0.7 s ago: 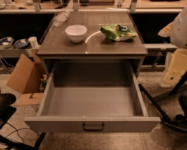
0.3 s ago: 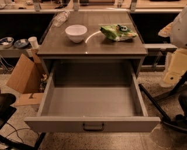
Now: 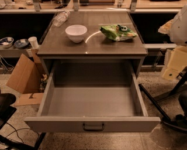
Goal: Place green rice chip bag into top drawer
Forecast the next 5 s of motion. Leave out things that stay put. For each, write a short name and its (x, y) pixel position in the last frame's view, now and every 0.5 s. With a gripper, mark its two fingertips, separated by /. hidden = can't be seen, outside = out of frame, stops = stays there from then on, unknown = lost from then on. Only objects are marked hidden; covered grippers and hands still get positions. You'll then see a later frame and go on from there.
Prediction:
green rice chip bag: (118, 33) (118, 33) (118, 33) (118, 33) (118, 33) (118, 33) (118, 32) (118, 32) (118, 31) (119, 29) (124, 27)
robot gripper with yellow fingers: (163, 79)/(159, 31) (151, 61)/(155, 16) (138, 48)/(149, 6) (130, 41)/(145, 2) (125, 40)/(143, 4) (118, 39)/(137, 9) (111, 38)/(127, 16) (108, 37)/(119, 22) (110, 36)/(117, 25) (113, 32)/(119, 23) (119, 29)/(126, 18)

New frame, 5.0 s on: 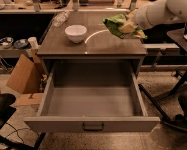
green rice chip bag: (124, 27) (126, 43) (120, 62) (114, 71) (108, 79) (104, 85) (104, 85) (103, 88) (101, 96) stops
robot gripper with yellow fingers: (119, 29)/(126, 18) (122, 45)/(129, 31) (118, 63)/(123, 51) (112, 71)/(116, 59) (106, 79)/(110, 68) (101, 85)/(106, 75) (101, 85)/(105, 75) (101, 87)/(106, 73) (106, 93)/(108, 69) (119, 87)/(117, 59) (134, 86)/(126, 53)

